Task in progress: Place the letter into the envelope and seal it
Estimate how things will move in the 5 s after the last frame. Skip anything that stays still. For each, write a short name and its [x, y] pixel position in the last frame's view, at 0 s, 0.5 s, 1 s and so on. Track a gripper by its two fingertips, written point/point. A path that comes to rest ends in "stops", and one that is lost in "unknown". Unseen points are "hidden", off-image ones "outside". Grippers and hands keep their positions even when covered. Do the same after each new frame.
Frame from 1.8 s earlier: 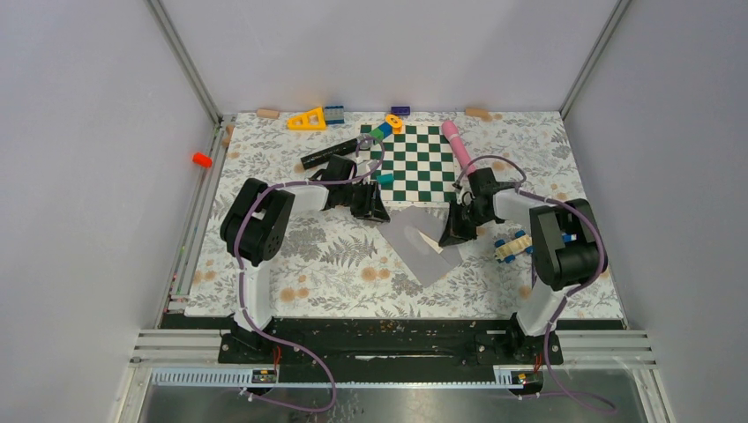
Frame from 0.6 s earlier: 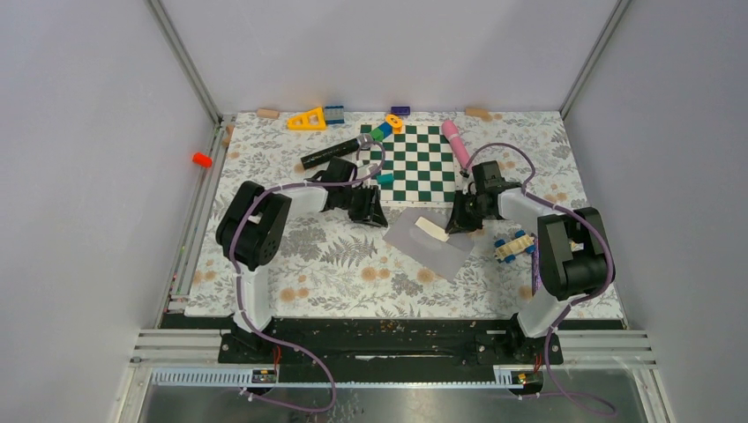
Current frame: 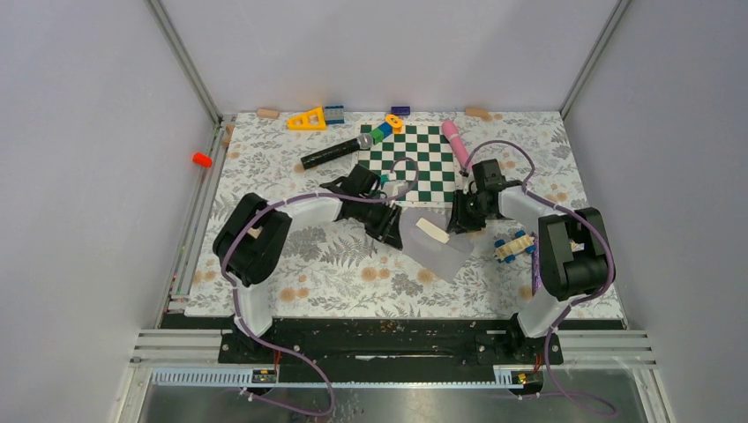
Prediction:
robot's left gripper: [397, 244]/[401, 247] [400, 263]/[405, 266] [402, 255]/[408, 258] [403, 253]/[408, 256] [403, 252]/[409, 255] [403, 252]/[409, 255] [403, 252]/[409, 255] [403, 252]/[409, 255] [381, 228]/[389, 231] [358, 206]/[369, 214] [312, 174]/[336, 189]
robot's right gripper: [449, 230]/[456, 231] [439, 204]/[447, 205] [429, 215]/[433, 216] [430, 221]/[433, 222] [429, 225]/[432, 226] [429, 228]/[431, 229] [428, 231]/[430, 232] [426, 224]/[434, 225] [450, 220]/[462, 221] [454, 233]/[468, 233] [466, 235]/[487, 213]

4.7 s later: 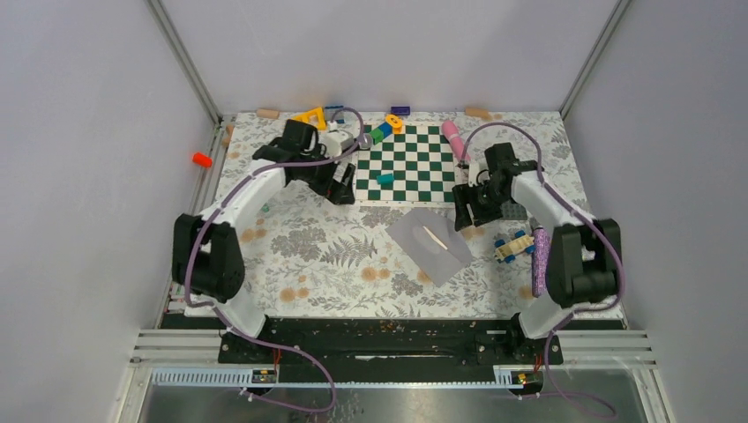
grey envelope: [430, 245] [430, 245] [424, 244] [418, 243] stops
cream folded letter: [434, 240] [434, 240] [428, 239] [421, 238] stops
green and white glue stick: [263, 204] [263, 204] [263, 204] [263, 204] [263, 204] [263, 204] [263, 204] [263, 204] [263, 204] [266, 203] [326, 171]
robot's left gripper: [333, 186]/[354, 201] [306, 176]/[332, 190] [309, 178]/[335, 190] [308, 180]/[334, 192] [299, 175]/[327, 188] [248, 160]/[280, 166] [255, 187]/[283, 191] [254, 195]/[277, 199] [259, 200]/[270, 202] [262, 202]/[267, 203] [320, 165]/[324, 166]
robot's right gripper: [456, 229]/[475, 224] [477, 252]/[489, 221] [479, 262]/[473, 233] [455, 269]/[442, 245] [436, 280]/[423, 255] [423, 262]/[421, 225] [425, 258]/[430, 222] [426, 260]/[431, 224] [426, 261]/[431, 225] [426, 261]/[431, 225] [410, 246]/[417, 211]

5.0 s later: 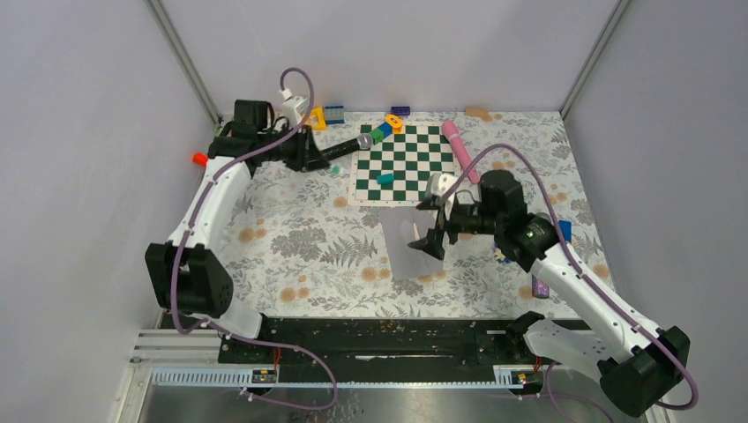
green and white glue stick: [331, 168] [383, 172] [393, 179] [397, 183] [397, 184] [396, 187] [393, 191] stops
robot's left gripper: [326, 162]/[329, 163] [374, 168]/[376, 169] [385, 172]/[386, 174] [389, 177]/[389, 178] [391, 178]/[392, 180] [390, 177]/[394, 183] [373, 172]/[382, 183] [381, 182]/[387, 196] [384, 187]/[388, 197] stops
robot's right gripper: [408, 242]/[416, 208] [410, 183]/[414, 169] [403, 190]/[405, 180] [401, 190]/[402, 182] [401, 188]/[401, 184] [400, 188]/[400, 186] [405, 195]/[405, 192] stops

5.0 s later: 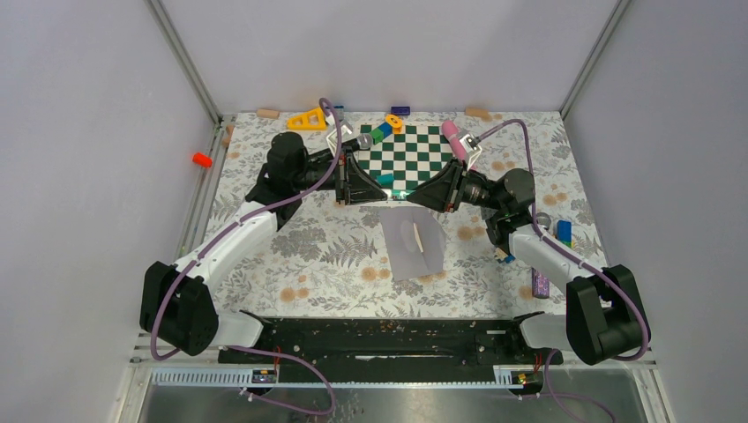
green and white glue stick: [397, 194] [408, 186] [419, 178] [422, 176] [422, 176] [422, 176] [420, 183] [412, 204] [408, 218] [411, 221] [413, 222]
robot's left gripper: [386, 192]/[387, 194] [375, 184]/[376, 187] [345, 180]/[349, 183] [305, 213]/[308, 216] [288, 221]/[291, 224] [281, 216]/[297, 228] [297, 152]/[321, 179] [382, 190]/[388, 222] [404, 210]/[405, 238] [406, 221]/[407, 232] [407, 222]/[407, 231]
robot's right gripper: [407, 195]/[407, 192] [415, 188]/[415, 186] [427, 181]/[428, 179] [430, 180]/[431, 177] [430, 180]/[431, 177] [430, 180]/[431, 177] [429, 183]/[430, 180] [418, 208]/[417, 205] [412, 221]/[411, 217] stops

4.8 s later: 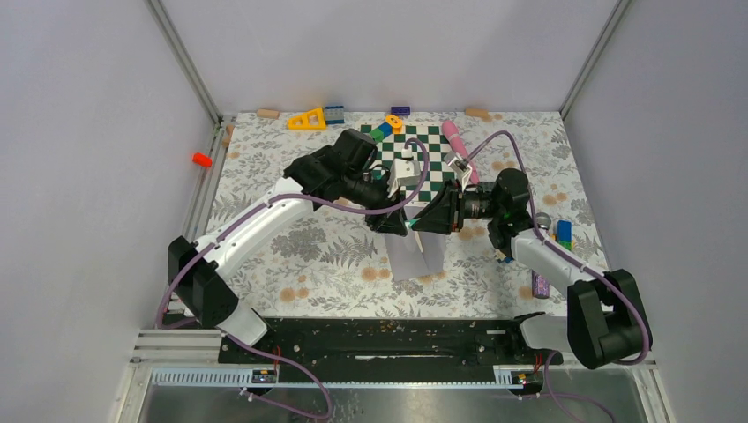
green and white glue stick: [413, 222] [414, 223] [411, 231] [416, 236] [421, 240] [421, 242] [420, 241] [413, 227] [412, 223] [417, 229] [419, 228]
robot's left gripper: [406, 221]/[407, 232] [407, 225]/[407, 230] [405, 232]/[405, 237] [410, 244]/[410, 247] [415, 242]/[414, 245] [413, 244]/[413, 247] [411, 244]/[412, 247] [404, 228]/[405, 233] [404, 215]/[406, 220] [411, 230]/[412, 234] [413, 232]/[413, 234]
robot's right gripper: [411, 225]/[411, 222] [412, 226]/[412, 222] [426, 233]/[425, 207] [436, 249]/[438, 214] [431, 256]/[430, 233] [428, 247]/[427, 235] [426, 245]/[426, 239] [419, 229]/[419, 226] [422, 201]/[420, 201] [431, 226]/[429, 207] [433, 241]/[431, 221]

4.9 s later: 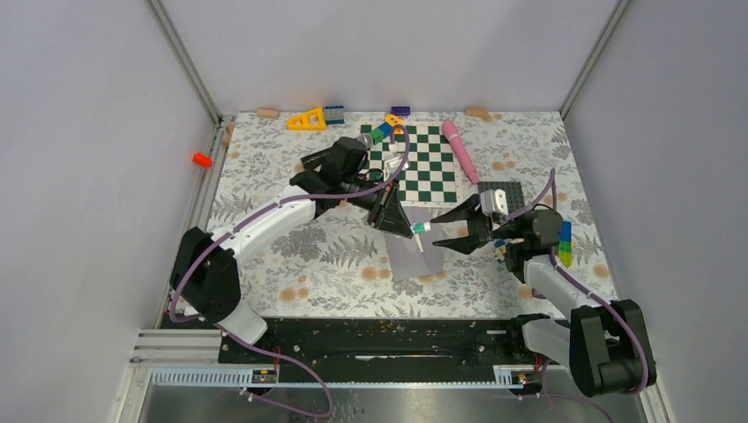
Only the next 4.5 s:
green and white glue stick: [418, 228] [420, 232] [420, 239] [420, 238] [420, 242] [415, 231] [414, 229] [420, 246] stops
robot's left gripper: [412, 231]/[413, 234] [413, 236]/[413, 238] [412, 242]/[412, 244] [412, 241]/[413, 244] [412, 244]/[412, 246] [408, 233]/[409, 237] [407, 227]/[409, 232] [413, 248]/[413, 252] stops
robot's right gripper: [433, 241]/[431, 220] [432, 239]/[431, 222] [429, 245]/[427, 233] [428, 248]/[425, 231] [425, 244]/[424, 238] [421, 230]/[420, 226] [420, 225]/[417, 220] [432, 254]/[430, 224] [432, 256]/[432, 232] [432, 258]/[431, 243]

